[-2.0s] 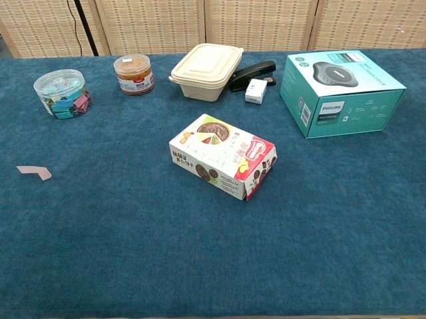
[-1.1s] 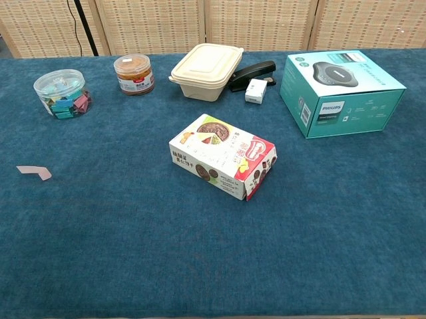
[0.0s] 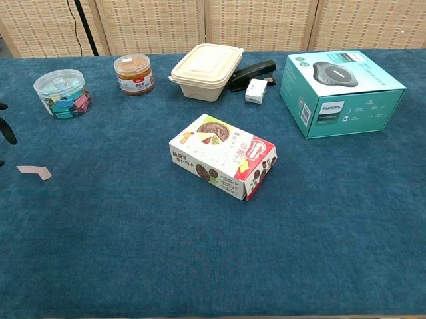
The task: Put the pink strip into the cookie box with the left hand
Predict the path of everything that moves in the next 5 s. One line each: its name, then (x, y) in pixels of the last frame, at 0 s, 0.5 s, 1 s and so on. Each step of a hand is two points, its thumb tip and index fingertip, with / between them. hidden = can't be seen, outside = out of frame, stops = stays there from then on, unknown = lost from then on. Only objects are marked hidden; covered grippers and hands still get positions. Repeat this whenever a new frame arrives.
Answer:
pink paper strip: (35, 171) (35, 171) (35, 171) (35, 171) (35, 171) (35, 171) (36, 157) (79, 118) (134, 108) (167, 112) (196, 123)
left robot hand: (3, 163)/(15, 143) (15, 169)/(25, 154) (23, 171)/(29, 159) (28, 173)/(33, 165) (27, 174)/(29, 167) (28, 172)/(28, 167) (29, 156)/(29, 151) (70, 111)/(73, 107) (125, 98)/(129, 95) (160, 103)/(164, 101) (188, 115)/(192, 113)

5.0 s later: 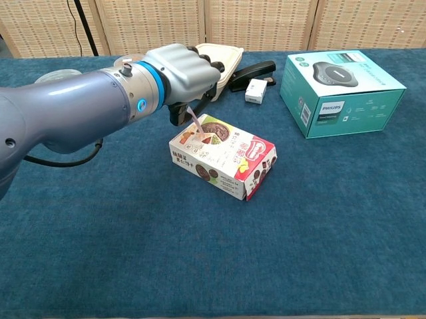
pink paper strip: (198, 124) (208, 129) (212, 133) stops
left robot hand: (190, 116)/(194, 114) (200, 121)/(206, 118) (192, 116)/(207, 96) (168, 98)/(201, 44) (63, 84)/(97, 17) outside outside outside outside outside outside
right robot hand: outside outside outside outside outside (425, 136)/(386, 78) (358, 126)/(311, 93) (261, 112)/(204, 115) (227, 109)/(197, 125) (228, 107)/(206, 126) (225, 113)/(205, 130)

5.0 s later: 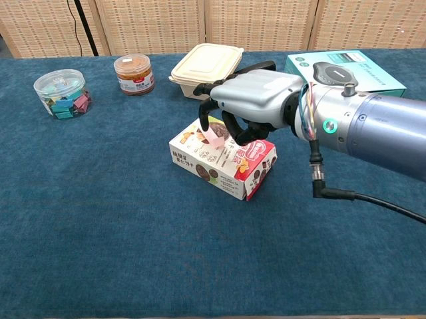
right robot hand: (225, 113)/(205, 130) (224, 120)/(205, 136) (224, 125)/(206, 140) (236, 127)/(219, 144) (238, 134)/(222, 151) (236, 136)/(220, 154) (242, 134)/(226, 149) (236, 137)/(222, 154) (237, 138)/(223, 153) (243, 136)/(229, 151) (239, 143)/(217, 137)

